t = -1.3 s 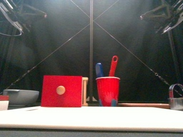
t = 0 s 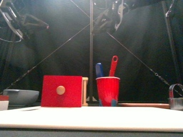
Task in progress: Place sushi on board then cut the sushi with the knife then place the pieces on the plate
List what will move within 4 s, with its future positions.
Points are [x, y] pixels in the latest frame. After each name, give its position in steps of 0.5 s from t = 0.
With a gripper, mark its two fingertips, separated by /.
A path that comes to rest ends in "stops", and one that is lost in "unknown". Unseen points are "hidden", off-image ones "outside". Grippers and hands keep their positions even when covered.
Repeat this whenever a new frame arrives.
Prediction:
left gripper: [48, 27]/[47, 27] [48, 30]/[47, 31] [48, 34]/[47, 34] [48, 36]/[47, 37] [48, 36]/[47, 37] [48, 37]/[47, 38] [47, 38]/[46, 39] [47, 40]/[46, 41] [47, 41]/[46, 42]
right gripper: [92, 33]/[93, 34] [82, 49]/[80, 50] [71, 66]/[67, 65] [63, 79]/[57, 78] [64, 81]/[59, 80] [64, 82]/[60, 81] [64, 82]/[61, 81] [70, 64]/[68, 63] [76, 48]/[74, 47]

